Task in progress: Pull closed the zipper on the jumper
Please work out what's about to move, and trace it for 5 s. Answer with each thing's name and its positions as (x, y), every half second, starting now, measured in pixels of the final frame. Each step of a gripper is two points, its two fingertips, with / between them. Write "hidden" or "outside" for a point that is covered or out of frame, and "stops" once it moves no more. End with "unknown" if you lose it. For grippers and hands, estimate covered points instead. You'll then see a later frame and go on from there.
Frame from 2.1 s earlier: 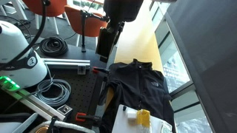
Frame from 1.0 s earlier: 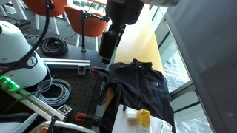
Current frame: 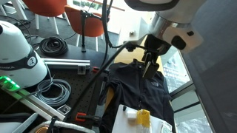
gripper: (143, 78)/(144, 62) (154, 91)/(153, 75) (149, 101)/(148, 86) (144, 105)/(143, 91) (141, 105)/(140, 92) (142, 107)/(140, 94) (142, 108)/(140, 95) (142, 108)/(140, 95) (140, 105)/(139, 99) (139, 104)/(139, 102) (141, 103)/(141, 102)

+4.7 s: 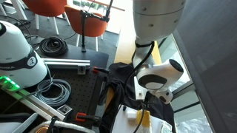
jumper zipper pull: (140, 104) (141, 101) (141, 92) (140, 84) (140, 77) (140, 70) (140, 68) (140, 64) (140, 62) (139, 60) (139, 58)
gripper: (140, 104)/(140, 103) (142, 100)/(141, 99) (142, 93)/(142, 92) (142, 85)/(141, 84) (142, 79)/(141, 78) (142, 72)/(142, 71) (141, 69)/(141, 69) (141, 66)/(141, 65) (141, 62)/(140, 61) (141, 57)/(141, 57) (140, 57)/(139, 57)

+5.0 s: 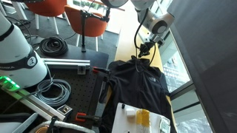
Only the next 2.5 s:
jumper zipper pull: (139, 58) (139, 60) (140, 63) stops
gripper: (140, 57)/(139, 57) (139, 60)/(139, 59) (139, 64)/(139, 63) (142, 69)/(139, 63) (148, 79)/(145, 69) (165, 90)/(159, 74)

